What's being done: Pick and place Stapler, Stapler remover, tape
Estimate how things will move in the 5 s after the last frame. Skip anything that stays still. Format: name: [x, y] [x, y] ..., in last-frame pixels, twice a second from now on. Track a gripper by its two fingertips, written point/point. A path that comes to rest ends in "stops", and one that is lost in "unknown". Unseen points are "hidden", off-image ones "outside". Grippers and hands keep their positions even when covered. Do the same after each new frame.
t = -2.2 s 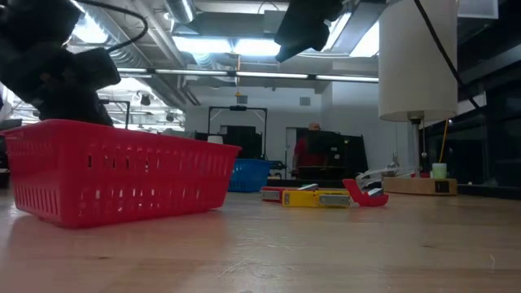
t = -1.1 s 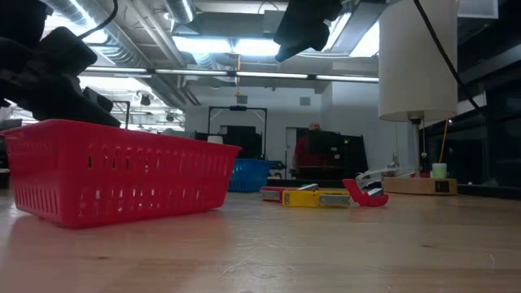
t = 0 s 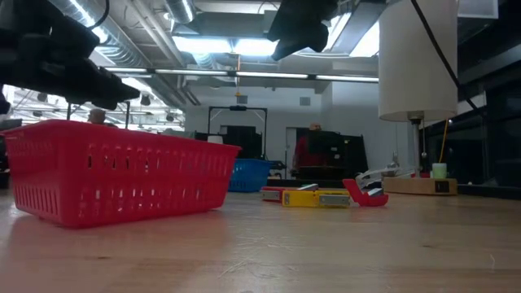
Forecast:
robot's left gripper: [136, 93]/[135, 93] [139, 102]/[138, 102] [134, 95]/[133, 94] [139, 102]/[139, 101] stops
robot's right gripper: [270, 41]/[274, 59] [273, 44]/[277, 62] [273, 44]/[277, 62] [274, 44]/[277, 62] [274, 46]/[276, 62] [275, 46]/[276, 62] [262, 32]/[264, 50] [296, 26]/[286, 50] [341, 120]/[323, 128] [353, 163]/[333, 165] [333, 180]/[317, 173]

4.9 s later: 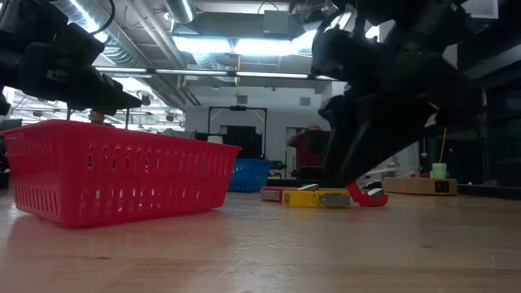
yellow stapler: [316, 199] [315, 189] [314, 179] [268, 107] [169, 42] [139, 59] [137, 111] [140, 175] [142, 200] stops
robot's right gripper: [342, 184]/[324, 179] [329, 208]/[316, 198] [326, 202]/[323, 201] [280, 113]/[275, 114] [175, 38]/[173, 41] [129, 59]/[127, 63] [148, 87]/[145, 93] [144, 74]/[139, 93] [208, 48]/[199, 68] [277, 42]/[277, 65] [324, 69]/[343, 82]

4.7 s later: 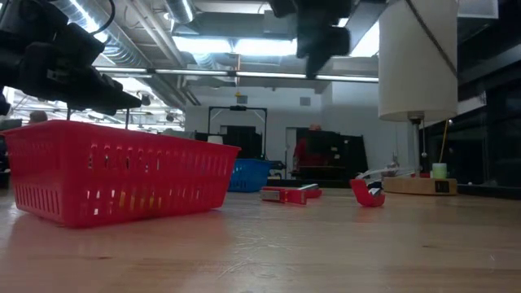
red staple remover: [368, 195] [368, 195] [368, 195] [368, 195] [368, 195] [368, 195] [368, 195] [352, 183] [314, 145] [232, 63] [142, 18]
robot's right gripper: [301, 58]/[308, 77] [334, 74]/[354, 83] [346, 97]/[362, 109] [370, 156]/[346, 155] [351, 151]/[326, 147] [344, 150]/[322, 145] [367, 190]/[339, 186] [383, 209]/[363, 205] [316, 159]/[314, 160] [226, 63]/[230, 69] [132, 11]/[137, 19]

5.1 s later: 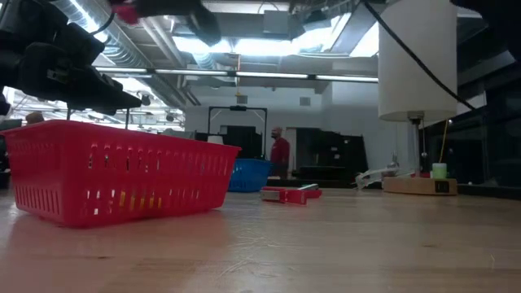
red staple remover: [124, 11] [112, 53] [138, 127] hidden hidden hidden hidden hidden hidden hidden hidden
robot's right gripper: [114, 5]/[120, 13] [104, 52]/[112, 59] [138, 140]/[148, 145] [116, 154]/[130, 160] [104, 146]/[135, 162] [64, 71]/[105, 105] outside/[71, 36] [93, 31]/[124, 65] [176, 82]/[195, 94] [249, 119]/[259, 121] [266, 182]/[279, 182]

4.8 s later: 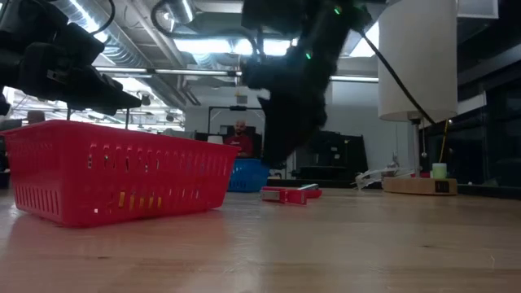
red stapler: [283, 195] [283, 195] [283, 195] [285, 188] [268, 153] [215, 107] [165, 89] [172, 109] [178, 125] [167, 126] [160, 117]
robot's right gripper: [264, 162]/[276, 162] [268, 189]/[283, 187] [272, 205]/[285, 202] [277, 202]/[280, 202] [267, 165]/[270, 165] [213, 91]/[218, 94] [151, 99]/[157, 105] [164, 113]/[168, 119] [166, 130]/[170, 135] [152, 126]/[157, 133] [138, 111]/[157, 136]

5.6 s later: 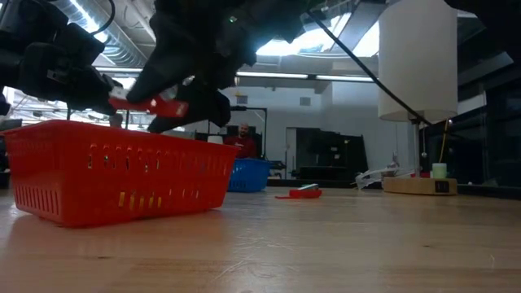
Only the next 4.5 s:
robot's right gripper: [130, 99]/[150, 130] [141, 124]/[154, 131] [165, 137]/[171, 134] [162, 124]/[165, 117] [240, 78]/[230, 81] [286, 118]/[272, 114] [279, 134]/[270, 131] [300, 157]/[284, 150] [303, 164]/[287, 158] [304, 193]/[286, 186]

